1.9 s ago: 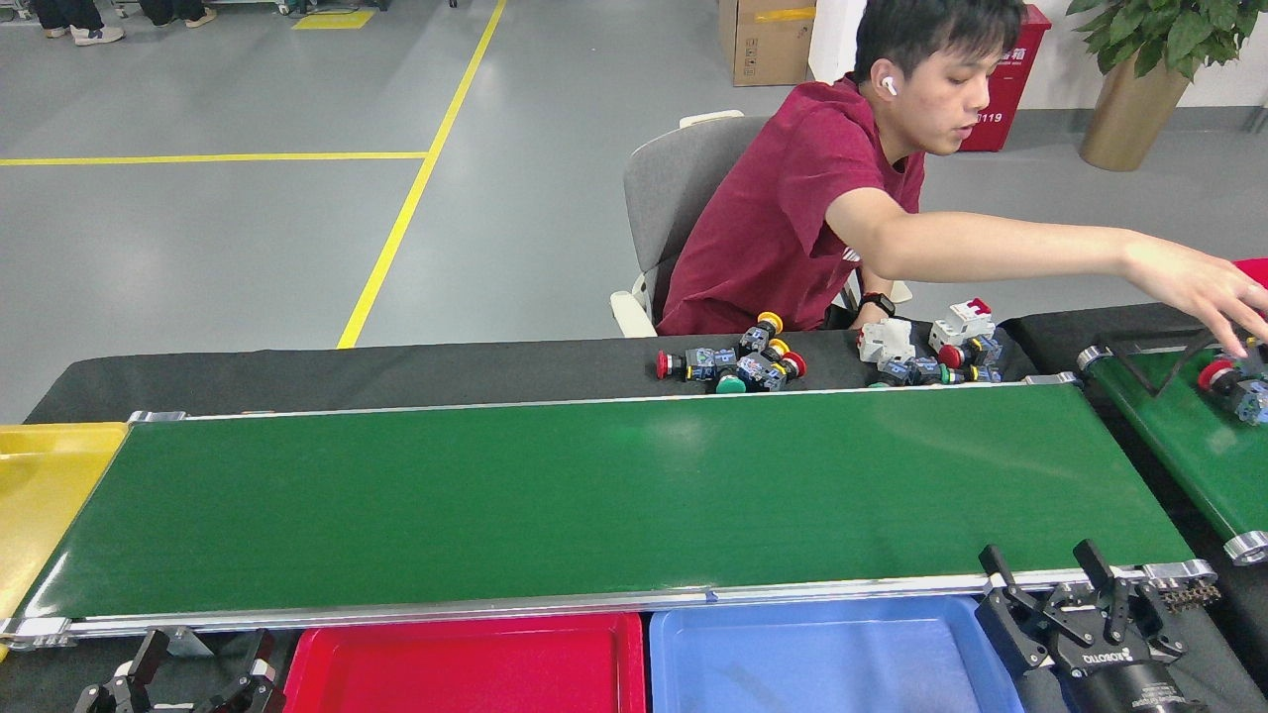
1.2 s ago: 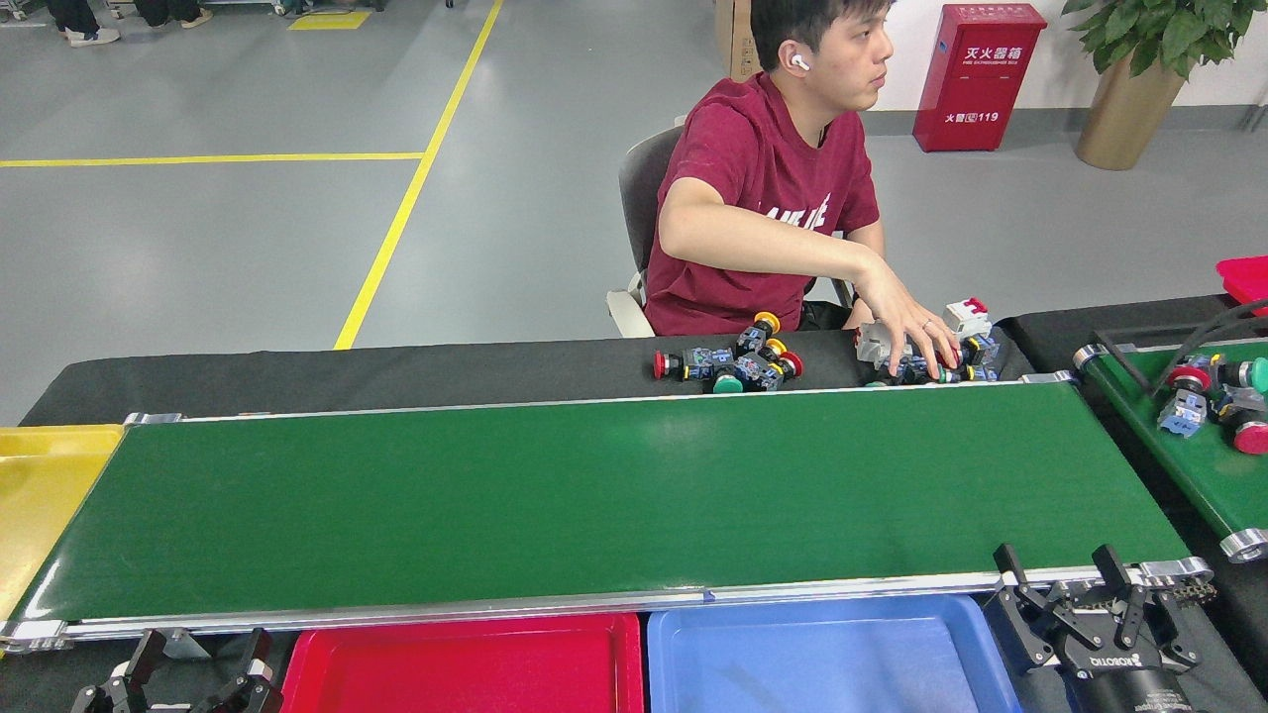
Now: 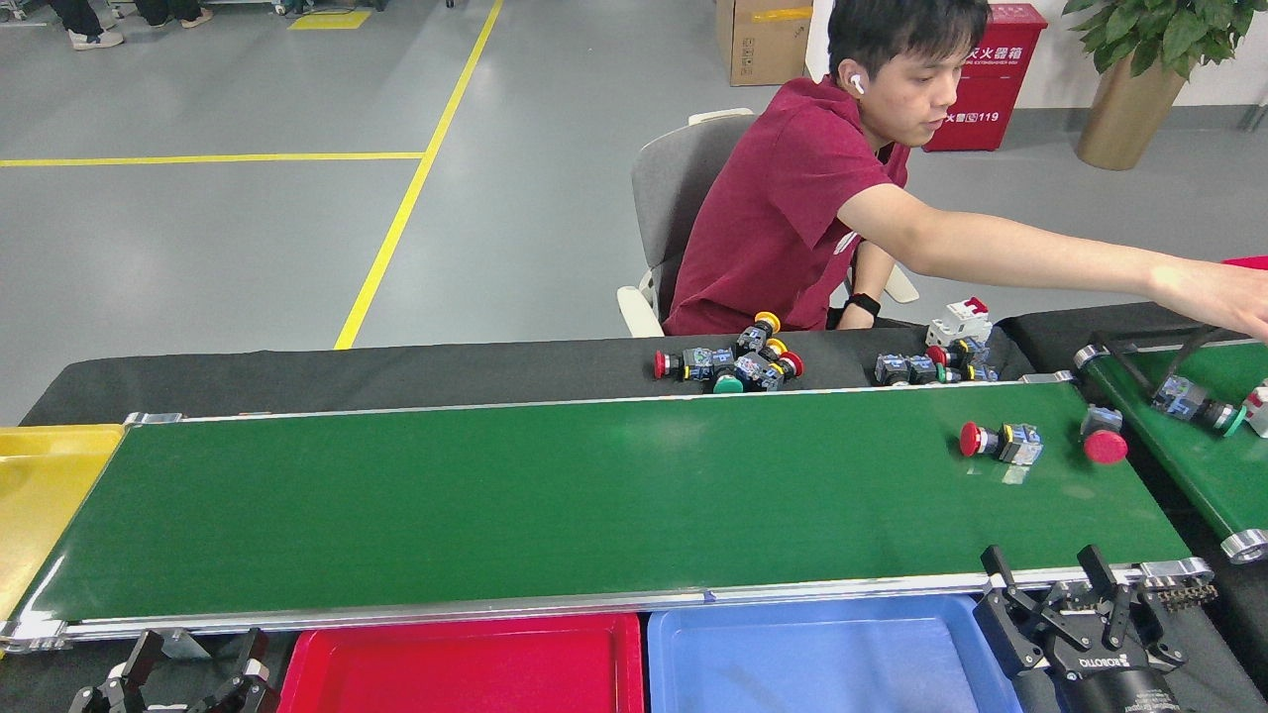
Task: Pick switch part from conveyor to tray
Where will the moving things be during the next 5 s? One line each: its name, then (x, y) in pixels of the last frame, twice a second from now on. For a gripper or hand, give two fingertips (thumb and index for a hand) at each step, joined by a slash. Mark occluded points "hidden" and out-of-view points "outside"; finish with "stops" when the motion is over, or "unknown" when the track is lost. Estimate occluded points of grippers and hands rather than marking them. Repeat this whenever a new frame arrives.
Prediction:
red push-button switch: (1001, 442) (960, 444) (924, 439) (912, 424) (847, 412) (649, 615) (568, 702) (561, 709) (561, 709) (566, 709) (572, 707)
red push-button switch: (1102, 436) (1021, 428) (990, 432) (960, 423) (878, 403) (661, 576) hidden hidden hidden hidden hidden
green push-button switch: (1197, 406) (1183, 429) (1119, 470) (1071, 491) (1027, 492) (991, 494) (951, 495) (907, 493) (862, 495) (834, 495) (814, 479)
white circuit breaker: (1266, 410) (1237, 418) (1200, 426) (1152, 444) (1101, 452) (1068, 456) (1028, 456) (984, 456) (942, 456) (915, 459) (887, 459)
green push-button switch: (905, 370) (906, 370) (907, 370) (1109, 360) (1232, 416) (1147, 462) (1085, 472) (1042, 473) (997, 475) (968, 480) (940, 483)
green push-button switch: (965, 374) (965, 374) (963, 372) (1140, 360) hidden (1224, 438) (1179, 445) (1103, 485) (1051, 493) (1023, 500) (994, 505)
red push-button switch: (959, 355) (959, 355) (963, 357) hidden (1252, 392) (1221, 395) (1192, 404) (1162, 414) (1104, 453) (1080, 465) (1053, 471)
red push-button switch: (781, 370) (781, 370) (785, 370) (791, 372) (790, 371) (792, 372) (791, 372) (796, 372) (804, 372) (1179, 361) (1241, 420)
green push-button switch: (890, 372) (890, 372) (887, 372) (894, 374) (895, 374) (865, 374) (839, 373) (832, 372) (817, 368) (1201, 346) (1262, 465)
yellow push-button switch: (765, 358) (765, 358) (769, 358) (775, 360) (774, 359) (776, 360) (775, 362) (784, 370) (800, 362) (1155, 343) hidden
white circuit breaker: (961, 325) (961, 325) (974, 326) (982, 329) (980, 329) (983, 330) (980, 329) (977, 329) (973, 327) (986, 330) (1009, 328)
yellow push-button switch: (759, 333) (759, 333) (763, 334) (771, 335) (769, 335) (771, 335) (771, 336) (784, 337) (785, 333) (795, 335) (806, 337)
human hand (person's right) on the left: (1252, 335)/(1266, 341) (913, 382)/(945, 380) (909, 372)/(946, 377) (1088, 357)/(1127, 363) (1145, 326)/(1187, 329) (897, 352)/(924, 357) (768, 375)/(798, 383) (794, 388)/(826, 388) (787, 357)/(834, 382) (1151, 336)/(1203, 348) (1210, 351)/(1235, 341)
human hand (person's left) on the right: (834, 333)/(848, 345) (854, 329)/(868, 343) outside outside (870, 333)/(882, 347) (874, 333)/(886, 347) (873, 333)/(885, 347) (868, 333)/(880, 347) (860, 331)/(874, 345) (875, 333)/(887, 347) (888, 336)/(900, 350)
robot's left gripper: (158, 635)/(257, 632) (159, 636)/(258, 633) (166, 628)/(263, 626) (172, 608)/(268, 606) (169, 614)/(265, 611) (170, 615)/(266, 612) (170, 615)/(266, 612) (166, 620)/(262, 617) (165, 620)/(262, 617) (171, 613)/(267, 611) (176, 605)/(271, 603)
robot's right gripper: (1080, 552)/(991, 552) (1071, 560)/(984, 559) (1007, 484)/(928, 474) (964, 423)/(929, 417) (881, 401)/(857, 401) (645, 570)/(609, 629) (677, 518)/(627, 580) (936, 474)/(860, 485) (1054, 606)/(965, 609) (917, 528)/(838, 533) (830, 475)/(806, 478)

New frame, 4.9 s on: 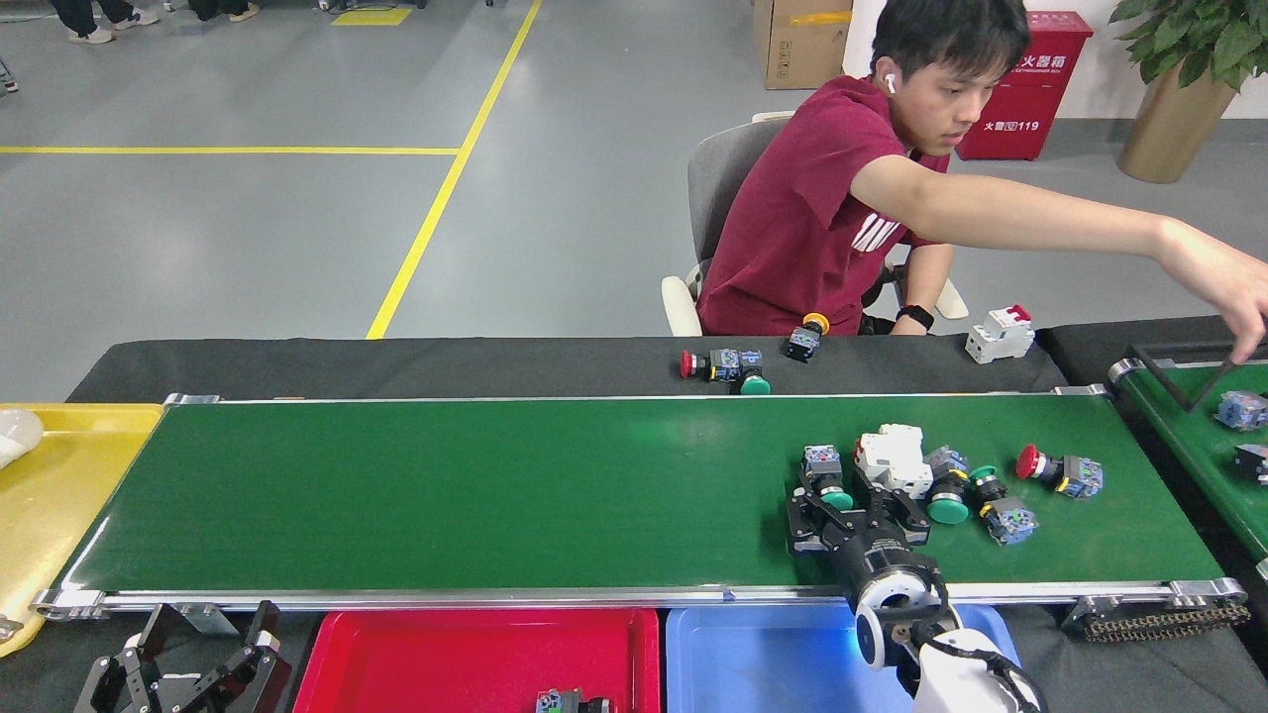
green push-button switch: (826, 477) (729, 493) (520, 625) (395, 705) (392, 707) (395, 705) (398, 703) (396, 703) (393, 704) (374, 708) (364, 711)
white circuit breaker: (894, 459) (843, 459) (805, 459) (763, 460) (719, 461) (682, 461) (645, 462) (606, 463) (567, 464) (507, 469) (458, 470)
green push-button switch: (947, 483) (894, 483) (856, 483) (814, 484) (767, 485) (729, 486) (692, 487) (647, 487) (607, 488) (546, 492) (499, 495)
green push-button switch: (1001, 505) (948, 503) (907, 504) (864, 505) (816, 505) (777, 506) (740, 514) (666, 569) (472, 707) hidden hidden
red push-button switch: (1060, 471) (1009, 469) (971, 469) (930, 469) (884, 469) (848, 471) (811, 473) (770, 473) (732, 474) (672, 475) (621, 476)
red push-button switch: (1248, 410) (1189, 483) (1134, 486) (1082, 486) (1034, 485) (995, 488) (956, 491) (915, 491) (872, 493) (809, 491) (755, 490)
green push-button switch: (1262, 465) hidden hidden (1185, 494) (1105, 519) (1068, 523) (1031, 527) (988, 527) (945, 528) (882, 521) (829, 518)
yellow push-button switch: hidden (1221, 410) (1223, 419) (1218, 430) (1160, 442) (1080, 454) (1039, 461) (1000, 462) (960, 463) (898, 457) (847, 455)
white circuit breaker: (1001, 335) (1060, 287) hidden hidden (1252, 474) (1216, 496) (1176, 522) (1135, 527) (1094, 529) (1028, 519) (973, 514)
red push-button switch: (713, 364) (707, 364) (707, 364) (705, 364) (729, 359) (783, 356) (812, 364) (837, 364) (890, 365) (1010, 395) (1091, 421)
green push-button switch: (753, 372) (747, 372) (747, 372) (744, 372) (762, 371) (799, 374) (814, 378) (828, 378) (891, 384) (1021, 433) (1092, 473)
yellow push-button switch: (806, 337) (800, 337) (800, 337) (798, 336) (799, 339) (816, 345) (842, 351) (866, 350) (910, 354) (1002, 391) (1051, 417)
human hand (person's right) on the left: (1236, 360)/(1262, 347) (1038, 293)/(1060, 307) (1022, 281)/(1050, 293) (868, 295)/(898, 315) (697, 341)/(729, 360) (753, 362)/(787, 370) (781, 365)/(806, 383) (799, 361)/(822, 378) (850, 367)/(881, 371) (957, 358)/(993, 360) (917, 343)/(955, 345)
human hand (person's left) on the right: (890, 337)/(901, 351) (880, 335)/(894, 349) (882, 335)/(895, 349) (878, 335)/(890, 349) (868, 334)/(880, 348) (872, 334)/(884, 348) (878, 336)/(890, 350) (878, 335)/(890, 349) (878, 334)/(890, 348) (856, 331)/(868, 345) (843, 329)/(855, 343)
robot's left gripper: (174, 605)/(269, 603) (176, 606)/(271, 604) (177, 605)/(272, 603) (177, 607)/(272, 605) (171, 615)/(267, 612) (177, 607)/(272, 605) (174, 602)/(270, 601) (179, 600)/(274, 601) (334, 543)/(418, 564) (489, 511)/(571, 534) (462, 505)/(528, 514)
robot's right gripper: (837, 476)/(810, 478) (734, 492)/(715, 503) (580, 613)/(538, 696) (809, 518)/(744, 556) (984, 616)/(894, 616) (871, 540)/(791, 542) (756, 489)/(736, 493) (657, 566)/(633, 594) (588, 607)/(541, 689) (904, 542)/(827, 570) (974, 608)/(887, 616)

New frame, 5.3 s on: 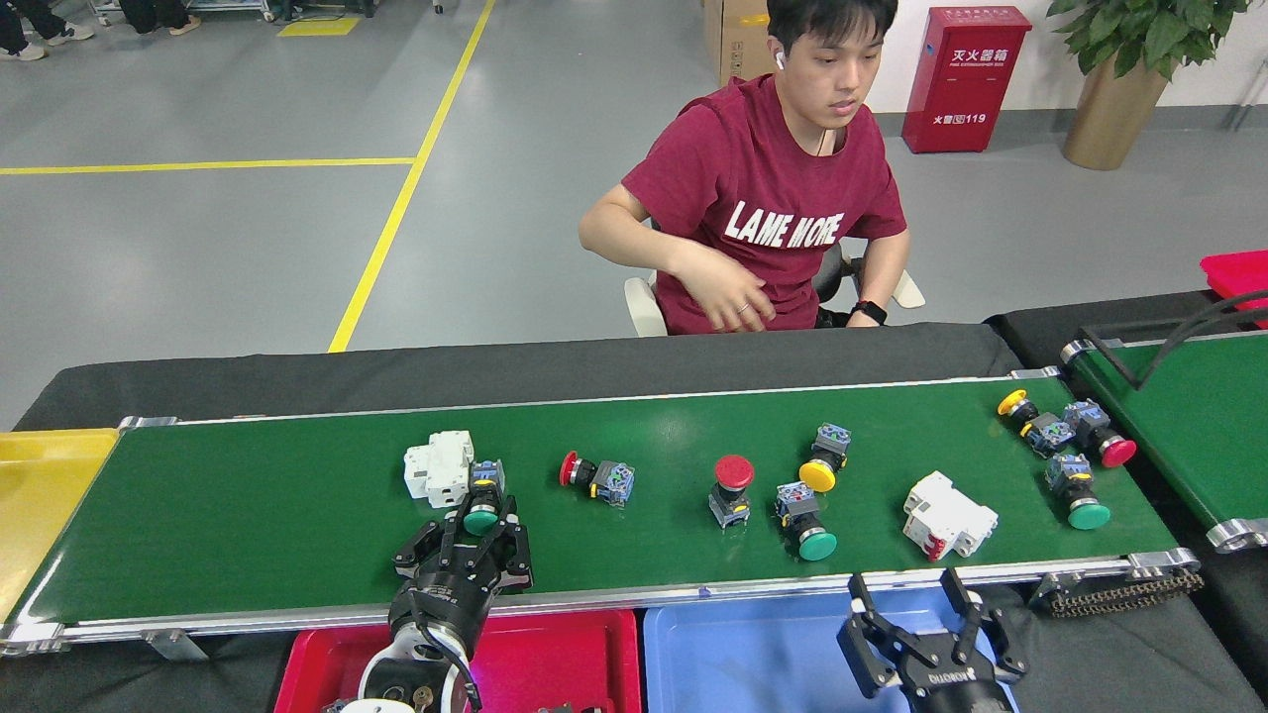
green push-button switch: (367, 711) (383, 703) (391, 698) (384, 700) (366, 703) (348, 711) (351, 709) (370, 700) (374, 698) (364, 703) (349, 711)
white circuit breaker: (438, 467) (426, 460) (399, 458) (352, 461) (315, 460) (250, 472) (237, 464) (359, 432) (485, 489) (537, 567) (726, 665)
green push-button switch: (483, 495) (512, 558) (498, 699) (456, 708) (433, 711) (416, 711) (416, 711) (437, 708) (440, 706) (434, 711) (418, 711)
red push-button switch: (596, 477) (582, 475) (551, 476) (504, 477) (465, 476) (402, 486) (359, 488) (350, 476) (320, 473) (264, 480) (192, 501)
red push-button switch: (731, 491) (712, 494) (678, 496) (630, 497) (588, 497) (523, 501) (480, 503) (466, 496) (427, 494) (373, 499) (303, 517)
green push-button switch: (804, 521) (790, 527) (767, 542) (684, 605) (522, 656) (505, 660) (506, 661) (528, 651) (531, 651) (523, 656) (507, 665)
yellow push-button switch: (824, 458) (810, 464) (781, 467) (734, 465) (695, 465) (635, 466) (595, 468) (584, 465) (549, 466) (498, 468) (434, 479)
white circuit breaker: (949, 517) (934, 530) (902, 534) (852, 531) (812, 533) (745, 529) (702, 530) (684, 531) (670, 530) (770, 554) (1029, 640)
red push-button switch: (1100, 434) (1096, 452) (1071, 458) (1023, 454) (984, 455) (920, 447) (880, 447) (873, 458) (838, 457) (787, 455) (725, 454)
green push-button switch: (1074, 489) (1068, 508) (1039, 514) (990, 511) (949, 513) (882, 505) (841, 506) (829, 515) (790, 514) (738, 511) (676, 515)
yellow push-button switch: (1034, 422) (1031, 436) (1004, 443) (958, 440) (921, 439) (858, 434) (820, 434) (812, 442) (777, 441) (728, 440) (670, 442)
human hand (person's right) on the left: (721, 327)/(755, 331) (674, 343)/(697, 347) outside outside outside outside outside outside outside outside outside
robot's left gripper: (492, 499)/(496, 499) (518, 564)/(530, 571) (434, 647)/outside (216, 593)/(310, 591) (242, 486)/(325, 484) (215, 494)/(296, 483) (225, 456)/(229, 455) (429, 435)/(433, 436) (467, 460)/(472, 463) (538, 545)/(542, 549) (715, 633)/(755, 680)
robot's right gripper: (936, 569)/(852, 575) (805, 516)/(763, 520) (770, 514)/(756, 518) (656, 598)/(604, 668) (610, 601)/(556, 670) (924, 542)/(842, 561) (970, 591)/(883, 598) (756, 519)/(683, 552) (642, 535)/(635, 540) (781, 564)/(774, 573) (1036, 647)/(1023, 661)

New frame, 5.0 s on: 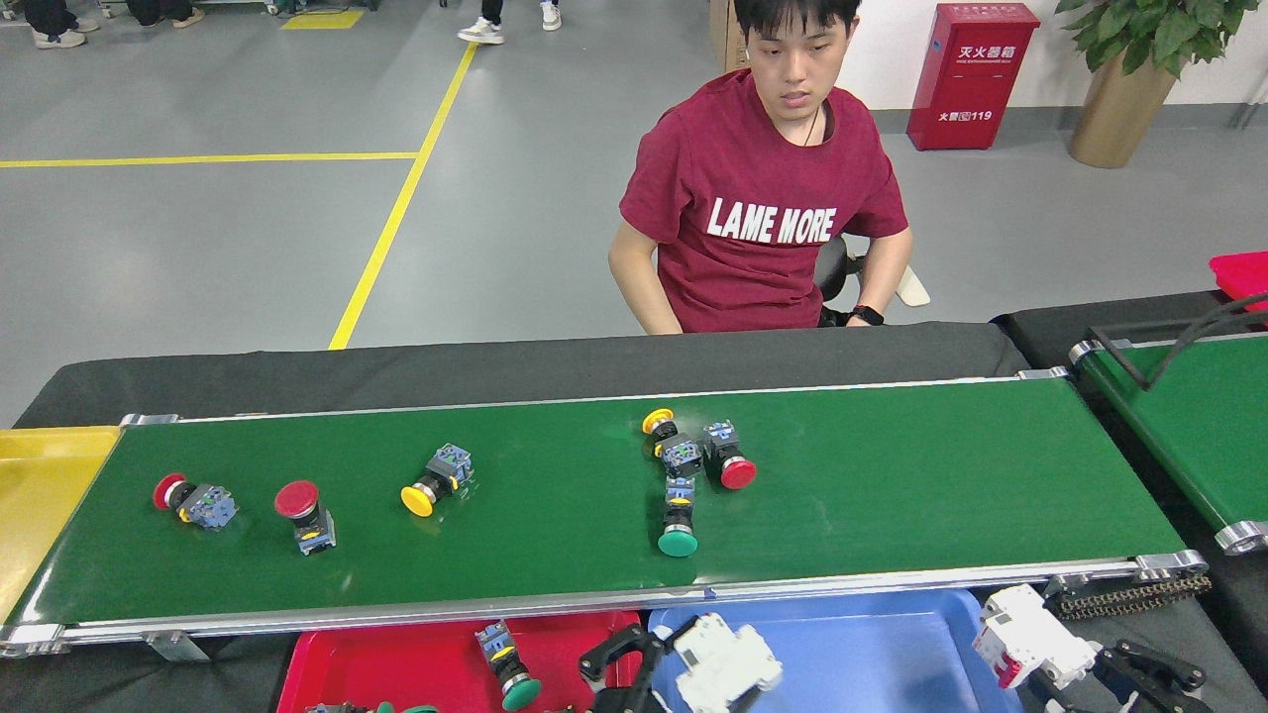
red push-button switch: (194, 501) (159, 501) (130, 496) (92, 500) (40, 522) (18, 533) (18, 533) (20, 533) (17, 534) (12, 537) (7, 539)
red push-button switch: (305, 517) (265, 518) (231, 515) (193, 512) (149, 515) (166, 542) (454, 689) hidden hidden hidden hidden
yellow push-button switch: (436, 479) (400, 480) (368, 478) (332, 478) (293, 479) (244, 485) (200, 489) (162, 489) (120, 492) (78, 499) (49, 511)
white circuit breaker: (1032, 638) (962, 669) (920, 680) stops
red push-button switch: (727, 454) (692, 457) (660, 459) (624, 460) (584, 461) (536, 463) (493, 467) (455, 469) (414, 471) (374, 473) (333, 475)
green push-button switch: (678, 515) (638, 518) (602, 520) (563, 521) (521, 523) (470, 527) (423, 531) (382, 531) (340, 534) (297, 536) (280, 531)
yellow push-button switch: (672, 442) (635, 444) (604, 446) (568, 446) (529, 448) (482, 451) (439, 454) (404, 455) (364, 458) (324, 461) (282, 463)
robot's left gripper: (712, 632)/(742, 668) (676, 613)/(755, 686) (172, 602)/(274, 602) (157, 527)/(250, 522) (175, 499)/(183, 498) (214, 516)/(214, 516) (456, 648)/(527, 696) (237, 618)/(326, 634) (228, 587)/(313, 613) (255, 531)/(330, 549) (289, 527)/(297, 528)
robot's right gripper: (1033, 648)/(1021, 661) (1003, 665)/outside (1072, 535)/(1011, 563) (979, 558)/(905, 561) (971, 543)/(895, 548) (1016, 574)/(933, 578) (1042, 574)/(954, 571) (1049, 577)/(960, 575) (1044, 578)/(954, 577) stops

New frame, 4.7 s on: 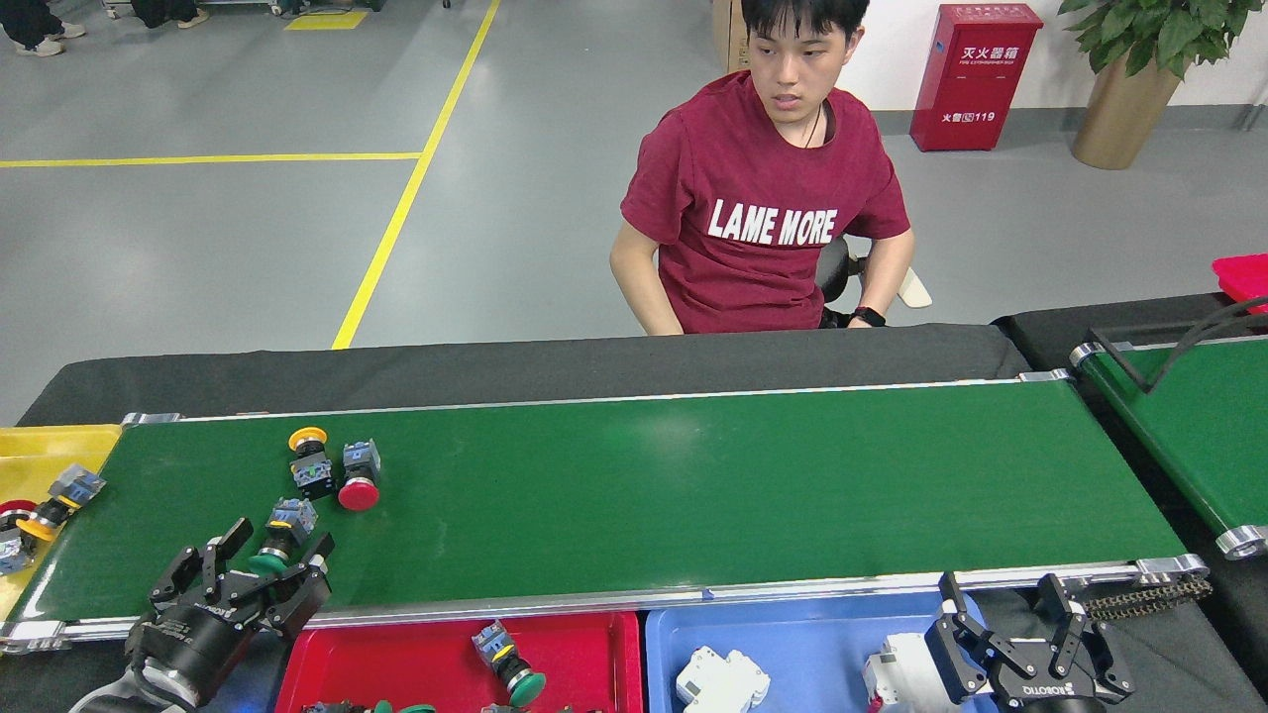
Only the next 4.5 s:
yellow push-button switch: (61, 503) (46, 513) (46, 513) (46, 513) (43, 515) (39, 519) (32, 523) (29, 524) (39, 517) (48, 512)
red push-button switch: (359, 473) (318, 476) (279, 479) (243, 481) (199, 483) (172, 476) (153, 469) (251, 502) (405, 597) (464, 650)
green push-button switch: (281, 537) (309, 557) (458, 697) stops
yellow push-button switch: (309, 461) (266, 464) (228, 467) (196, 467) (153, 472) (106, 476) (66, 490) (55, 497) (63, 492) (70, 487)
human hand (person's right) on the left: outside outside outside outside outside outside outside outside (668, 331)/(650, 341) (382, 339)/(351, 326)
human hand (person's left) on the right: outside outside outside outside outside outside outside outside (771, 335)/(783, 349) (727, 336)/(741, 350)
robot's left gripper: (272, 520)/(317, 528) (299, 526)/(304, 527) (382, 652)/(450, 703) (158, 631)/(256, 630) (183, 512)/(272, 506) (135, 501)/(222, 485) (155, 474)/(167, 471) (234, 469)/(244, 469) (389, 620)/(459, 675) (157, 641)/(256, 641)
robot's right gripper: (1038, 579)/(948, 578) (1036, 579)/(946, 579) (1025, 581)/(935, 582) (1023, 581)/(934, 582) (1007, 583)/(918, 586) (1005, 583)/(916, 587) (999, 584)/(910, 589) (992, 585)/(904, 589) (986, 593)/(897, 595) (1003, 595)/(912, 596)

